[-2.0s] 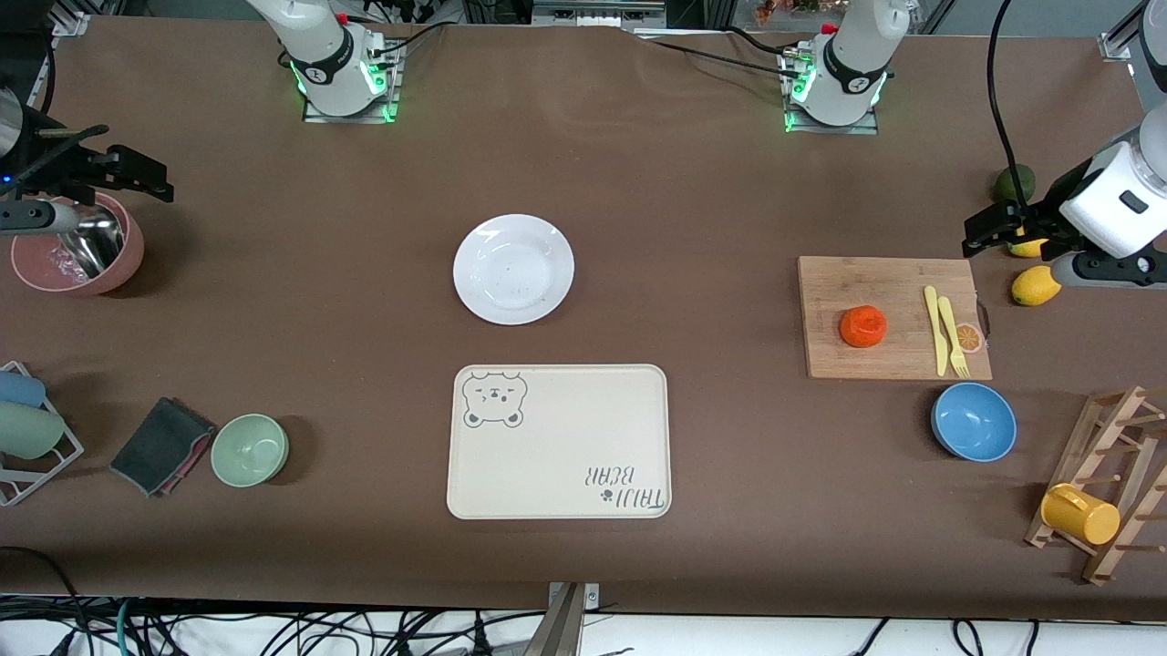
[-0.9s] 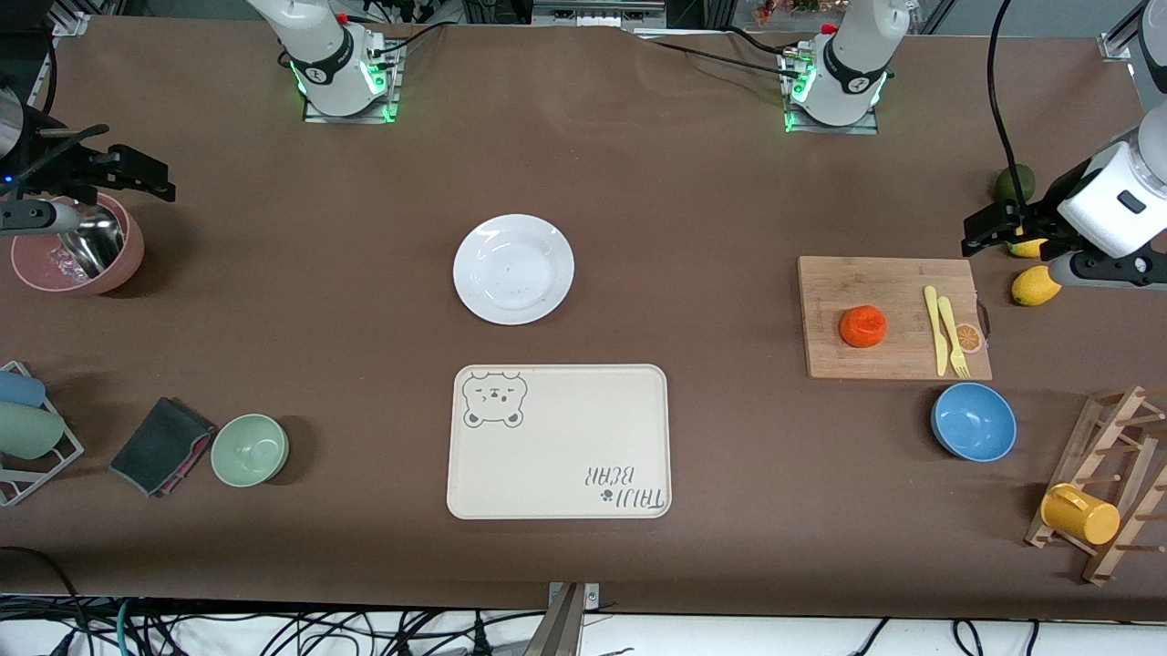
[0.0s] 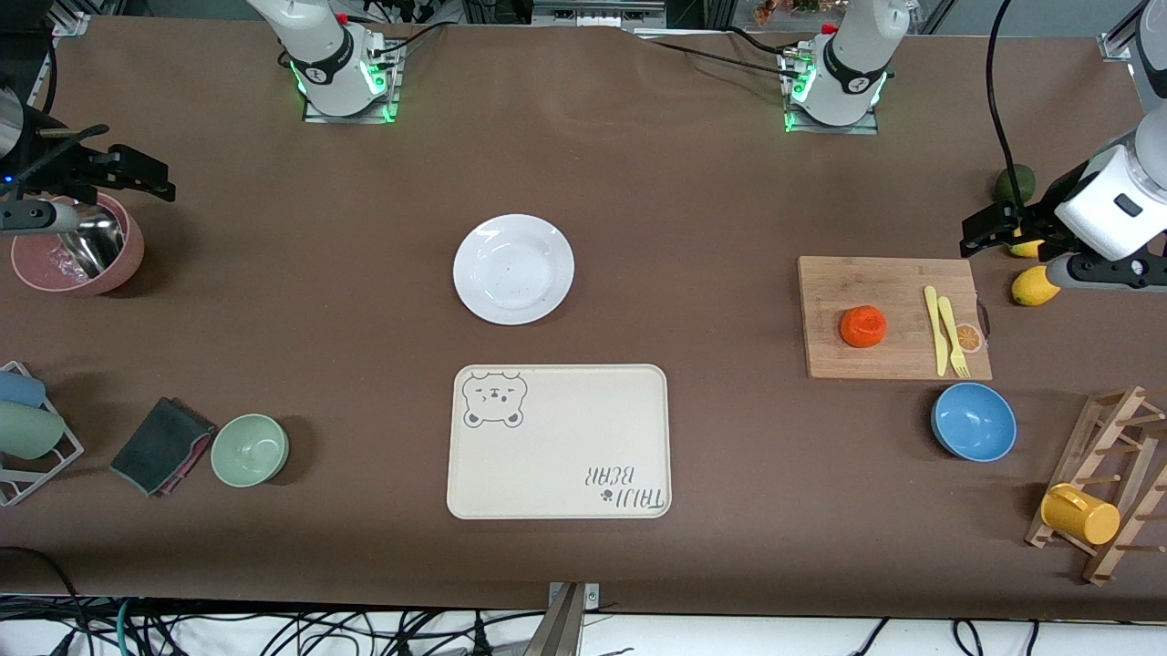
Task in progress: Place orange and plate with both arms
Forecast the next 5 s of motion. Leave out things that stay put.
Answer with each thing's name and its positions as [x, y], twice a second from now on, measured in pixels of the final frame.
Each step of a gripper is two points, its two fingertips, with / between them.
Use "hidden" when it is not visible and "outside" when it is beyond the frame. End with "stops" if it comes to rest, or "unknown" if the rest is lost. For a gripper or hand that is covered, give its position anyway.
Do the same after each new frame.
robot's left gripper: [966, 249]/[1038, 253] [963, 250]/[1035, 254] [963, 250]/[1035, 254] [962, 249]/[1034, 253] [962, 249]/[1034, 253] [962, 249]/[1033, 253] [961, 249]/[1033, 253] [960, 250]/[1032, 254] [949, 285]/[1013, 286] [881, 336]/[935, 337] [858, 341]/[908, 343]

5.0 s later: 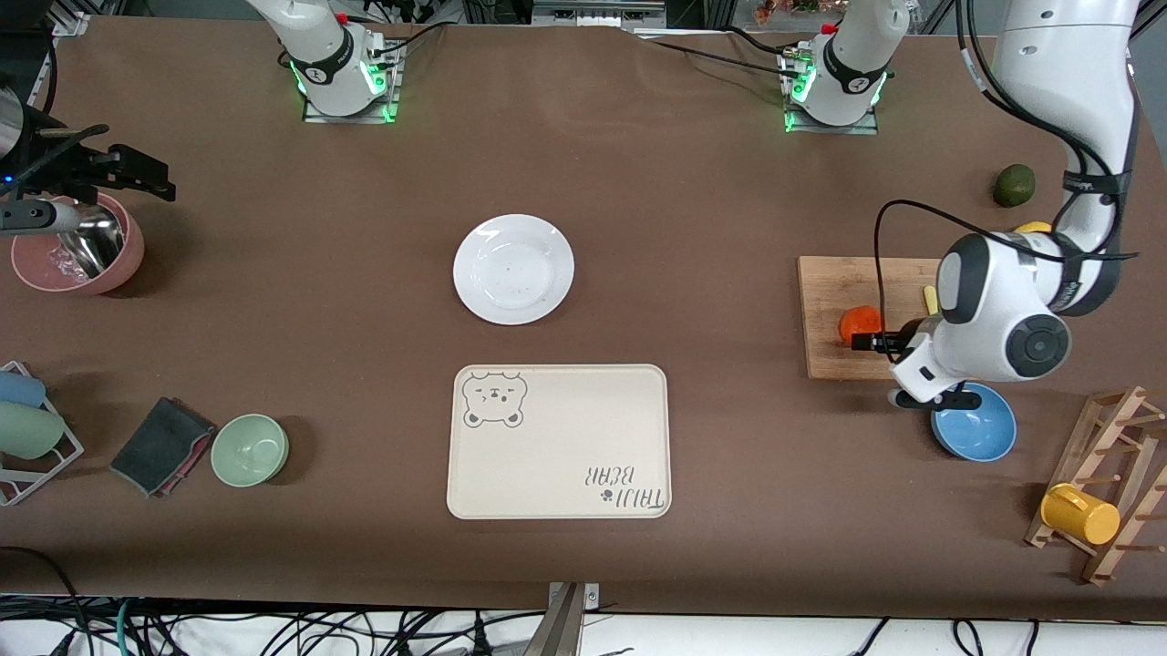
orange: [863, 326] [865, 326] [867, 326] [873, 326] [786, 312] [605, 279] hidden hidden [523, 270] stops
robot's left gripper: [859, 342]/[910, 343] [841, 332]/[888, 334] [847, 327]/[882, 327] [859, 326]/[897, 323] [771, 320]/[811, 313] [579, 286]/[617, 274] [498, 261]/[530, 251] [500, 280]/[545, 267] [580, 295]/[634, 280] [771, 347]/[829, 335] [897, 364]/[959, 360]

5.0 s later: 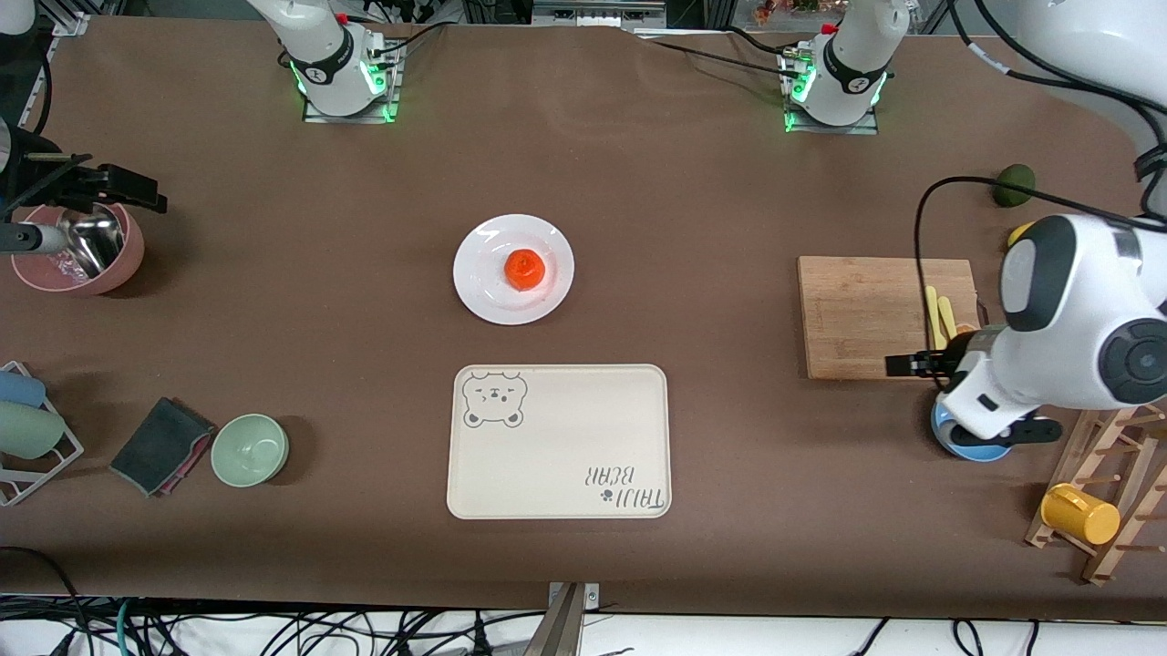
robot's left gripper: [893, 364]/[955, 360] [989, 366]/[1056, 359] [1015, 337]/[1081, 329] [994, 270]/[1067, 269] [986, 237]/[1058, 244] [987, 231]/[1057, 239] [991, 231]/[1061, 239] [988, 233]/[1058, 241] [982, 235]/[1052, 243] stops
robot's right gripper: [95, 207]/[162, 206] [166, 225]/[225, 214] [282, 266]/[321, 256] [378, 273]/[406, 261] [421, 285]/[444, 269] [436, 276]/[459, 259] [447, 276]/[468, 261] [456, 275]/[472, 264] [464, 275]/[476, 267] stops

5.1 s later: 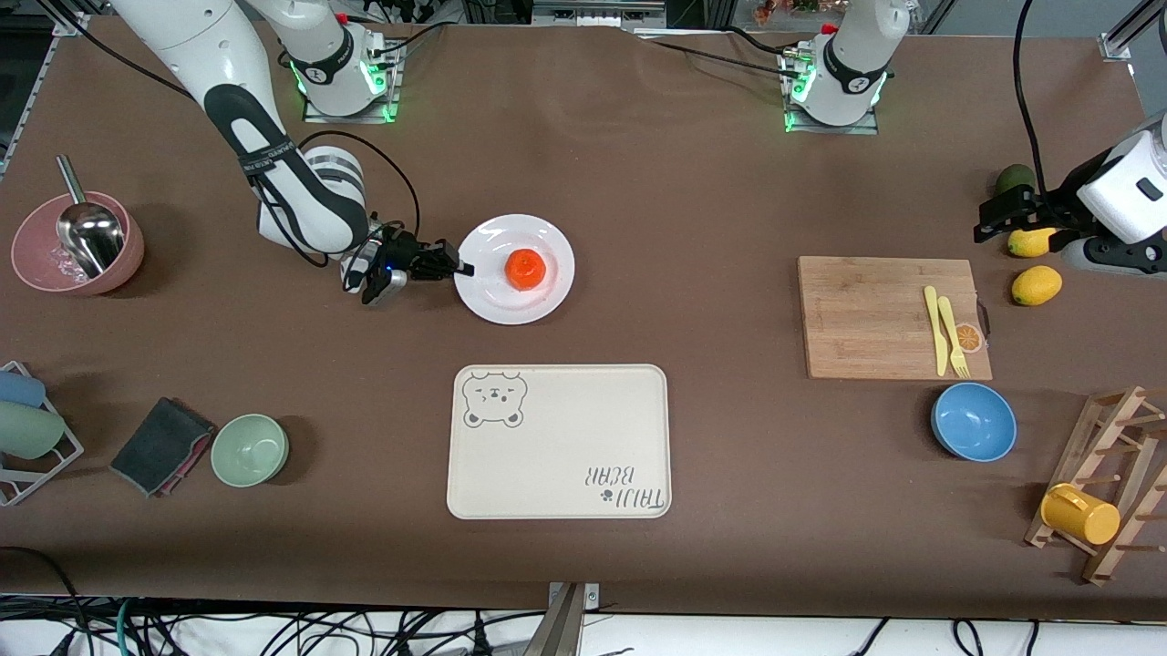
orange: [523, 270] [523, 270] [523, 276] [527, 302] [538, 346] [557, 388] [563, 412] stops
white plate: [512, 268] [512, 268] [512, 274] [513, 300] [514, 342] [531, 382] [540, 407] stops
robot's right gripper: [471, 273]/[474, 271] [473, 272]/[474, 271] [473, 272]/[474, 271] [469, 300]/[470, 299] [469, 334]/[470, 333] [486, 373]/[487, 372] [495, 396]/[496, 396] [481, 402]/[489, 400] [445, 401]/[465, 388] [296, 335]/[321, 308] [180, 252]/[235, 235]

